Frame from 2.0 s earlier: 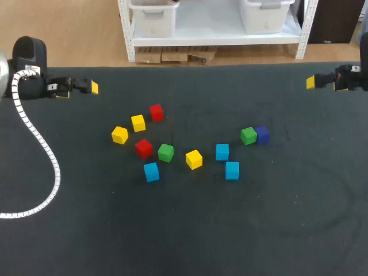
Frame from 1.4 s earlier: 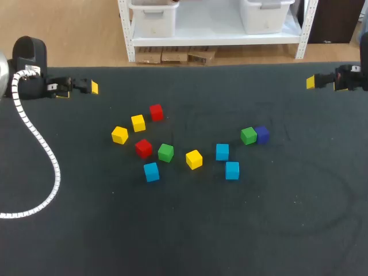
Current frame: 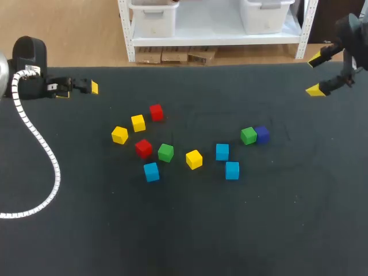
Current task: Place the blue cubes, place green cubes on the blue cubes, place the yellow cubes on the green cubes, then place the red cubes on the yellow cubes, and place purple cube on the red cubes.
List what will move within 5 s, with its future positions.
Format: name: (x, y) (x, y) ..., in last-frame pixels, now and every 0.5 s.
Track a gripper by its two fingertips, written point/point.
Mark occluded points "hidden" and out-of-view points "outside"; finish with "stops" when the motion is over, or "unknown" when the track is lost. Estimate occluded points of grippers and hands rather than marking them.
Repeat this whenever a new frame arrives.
blue cube: (223, 152) (223, 152) (223, 152) (223, 152) (223, 152) (223, 152) (223, 152) (223, 152) (223, 152) (221, 152) (212, 143)
robot's right gripper: (309, 92)/(311, 66) (302, 89)/(290, 59) (263, 104)/(235, 82) (254, 117)/(218, 108) (246, 126)/(213, 133) (242, 143)/(209, 149) (241, 147)/(207, 146) (242, 147)/(207, 147) (233, 149)/(215, 148) (228, 152)/(214, 151) (225, 145)/(214, 142)

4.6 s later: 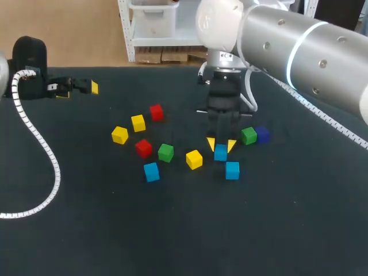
blue cube: (221, 152) (210, 141) (199, 130) (193, 128) (191, 132) (189, 136) (190, 139) stops
robot's right gripper: (226, 152)/(214, 151) (224, 141)/(214, 137) (202, 124)/(195, 119) (192, 124)/(190, 118) (189, 132)/(188, 126) (189, 138)/(187, 130) (191, 143)/(190, 134) (190, 143)/(191, 134) (190, 144)/(191, 134) (189, 149)/(189, 130) (192, 152)/(191, 124)

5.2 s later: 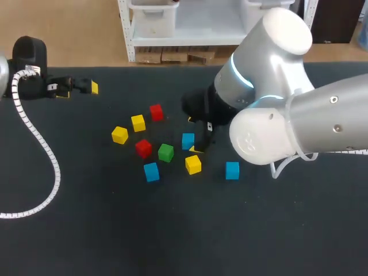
blue cube: (232, 171) (232, 171) (232, 171) (232, 171) (232, 171) (232, 171) (232, 171) (232, 171) (232, 171) (230, 151) (223, 133)
robot's right gripper: (193, 150)/(192, 122) (194, 147)/(193, 119) (196, 146)/(194, 118) (196, 149)/(193, 122) (211, 142)/(206, 115) (232, 165)/(230, 137) (242, 187)/(241, 156) (240, 187)/(239, 158) (236, 179)/(235, 161) (233, 159)/(232, 149) (226, 135)/(225, 125)

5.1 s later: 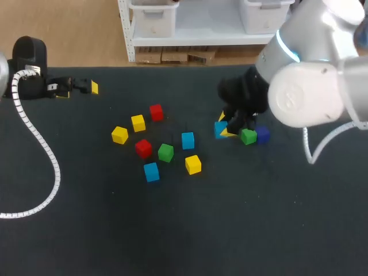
blue cube: (221, 130) (211, 134) (207, 137) (205, 139) stops
robot's right gripper: (224, 134)/(222, 125) (213, 139)/(211, 130) (209, 141)/(208, 132) (207, 143)/(206, 134) stops

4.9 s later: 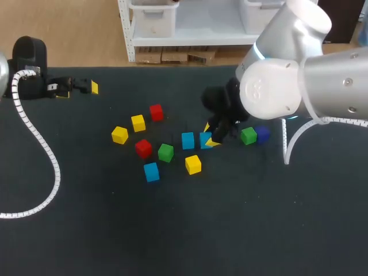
robot's left gripper: (68, 94)/(94, 91) (68, 94)/(94, 91) (68, 94)/(94, 91) (68, 94)/(94, 91) (68, 94)/(94, 91) (68, 94)/(94, 91) (70, 90)/(97, 92) (87, 101)/(106, 120) (87, 99)/(100, 121) (118, 117)/(125, 144) (131, 141)/(137, 168)
robot's right gripper: (209, 144)/(207, 135) (209, 145)/(207, 134) (210, 143)/(208, 132) (213, 145)/(209, 126) (240, 130)/(235, 106) (261, 132)/(256, 106) (263, 129)/(257, 104) stops

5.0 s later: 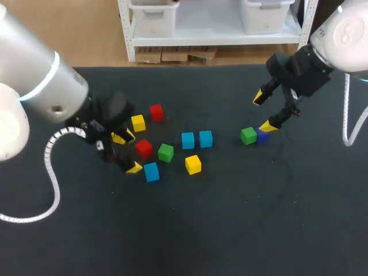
blue cube: (151, 172) (151, 172) (151, 172) (151, 163) (150, 152) (150, 140) (158, 121) (163, 126) (167, 133) (168, 136) (169, 139)
robot's left gripper: (131, 141)/(137, 168) (136, 153)/(143, 180) (144, 157)/(150, 185) (149, 165)/(154, 181) (148, 166)/(150, 176) (148, 141)/(150, 151) (156, 117)/(157, 127) (163, 121)/(163, 130) (166, 129)/(166, 138) (167, 138)/(166, 146) (166, 138)/(165, 147)

